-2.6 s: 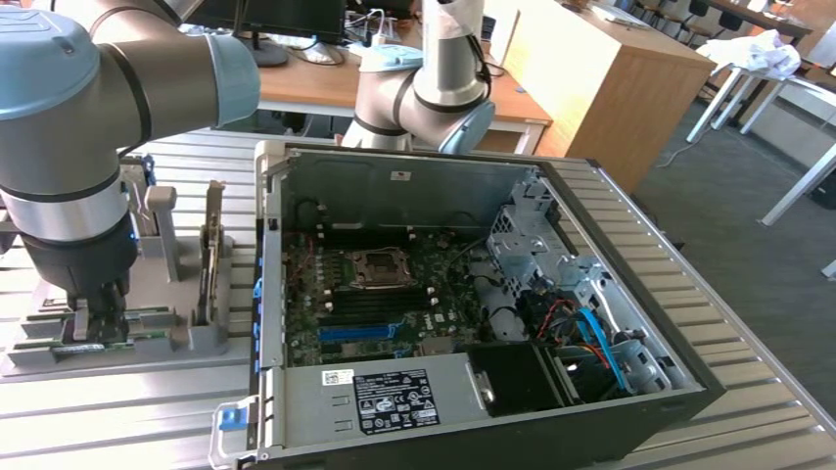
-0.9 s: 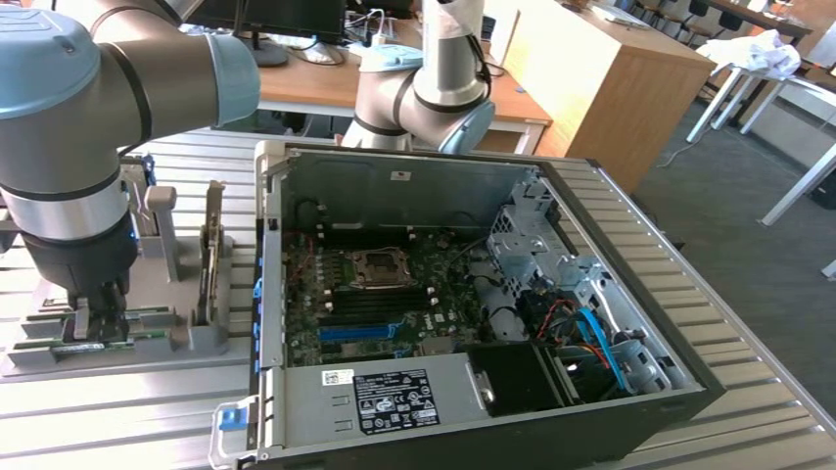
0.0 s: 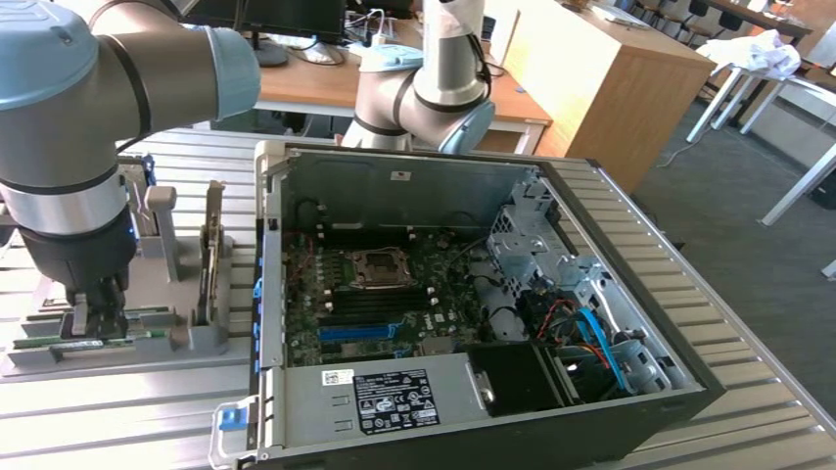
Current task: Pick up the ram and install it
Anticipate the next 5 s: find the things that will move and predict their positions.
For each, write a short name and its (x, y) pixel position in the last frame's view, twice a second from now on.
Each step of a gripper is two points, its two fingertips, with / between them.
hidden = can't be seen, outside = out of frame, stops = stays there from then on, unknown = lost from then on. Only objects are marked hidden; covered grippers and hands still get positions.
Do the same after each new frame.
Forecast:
green RAM stick: (90, 345) (88, 338) (85, 330) (80, 321) (76, 312) (72, 304) (68, 295) (63, 283) (59, 272) (56, 262) (53, 253)
gripper: (116, 333)/(115, 335) (114, 329)/(113, 330) (111, 322)/(111, 323) (108, 313)/(107, 315) (104, 304)/(104, 305) (101, 296)/(100, 297) (97, 286)/(97, 287) (94, 277)/(93, 278) (90, 266)/(89, 267) (86, 255)/(85, 256) (82, 245)/(81, 246)

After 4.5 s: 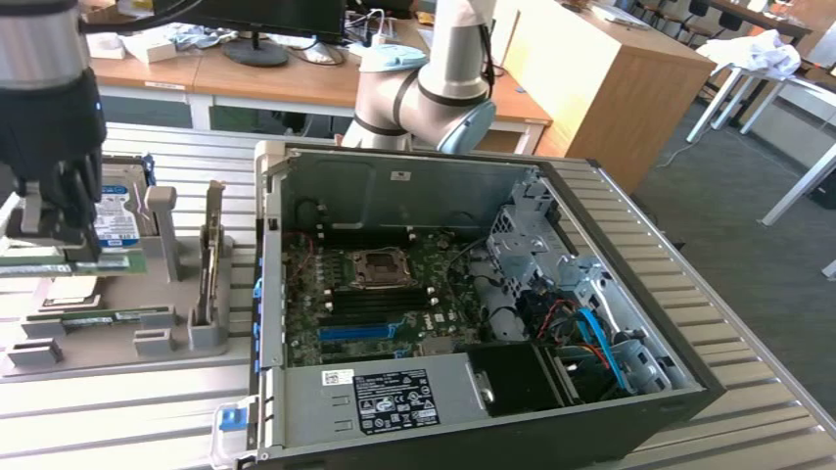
green RAM stick: (56, 262) (53, 253) (50, 244) (48, 235) (45, 227) (42, 219) (39, 210) (37, 204) (35, 201) (35, 201) (43, 201)
gripper: (86, 255)/(85, 256) (82, 245)/(81, 246) (78, 235)/(77, 236) (74, 225)/(74, 226) (71, 216)/(70, 217) (68, 208)/(67, 209) (65, 200)/(64, 201) (62, 194)/(62, 195) (61, 191)/(61, 192) (61, 191)/(61, 192) (69, 191)/(69, 192)

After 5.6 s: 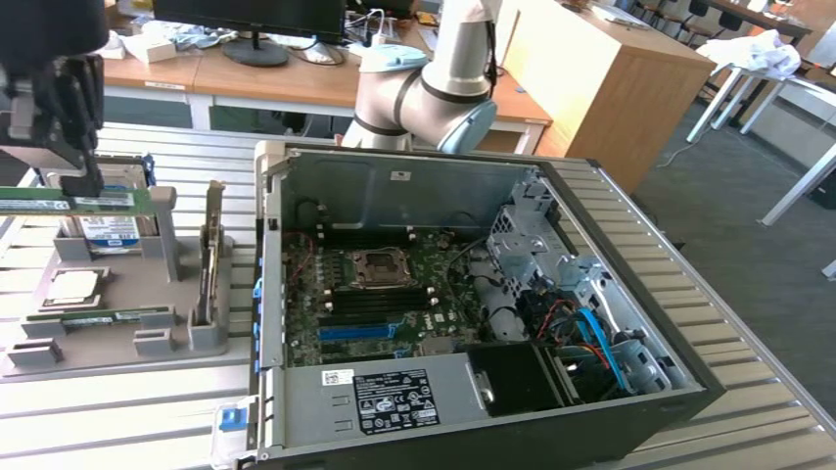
green RAM stick: (58, 201) (71, 201) (88, 202) (104, 202) (119, 202) (133, 202) (148, 203) (163, 204) (180, 204) (196, 205) (213, 205)
gripper: (86, 191)/(85, 192) (101, 192)/(101, 193) (118, 192)/(117, 193) (135, 193)/(135, 194) (152, 193)/(152, 194) (167, 194)/(167, 195) (182, 194)/(182, 195) (198, 195)/(198, 196) (214, 195)/(214, 196) (230, 196)/(230, 197) (245, 196)/(245, 197)

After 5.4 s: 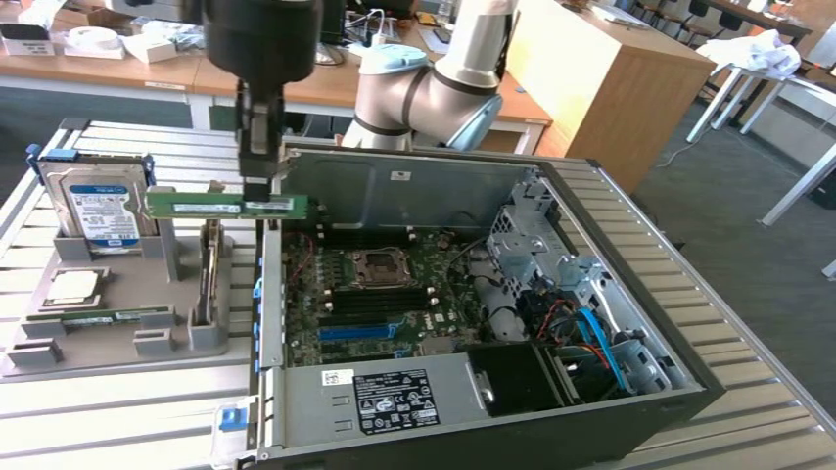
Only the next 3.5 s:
green RAM stick: (227, 205) (241, 206) (255, 206) (268, 206) (281, 206) (294, 207) (307, 207) (320, 208)
gripper: (257, 197)/(257, 197) (271, 197)/(271, 198) (283, 197)/(284, 198) (296, 198)/(296, 199) (308, 198)/(308, 199) (320, 198)/(321, 199) (333, 199)/(333, 200) (346, 199)/(347, 200)

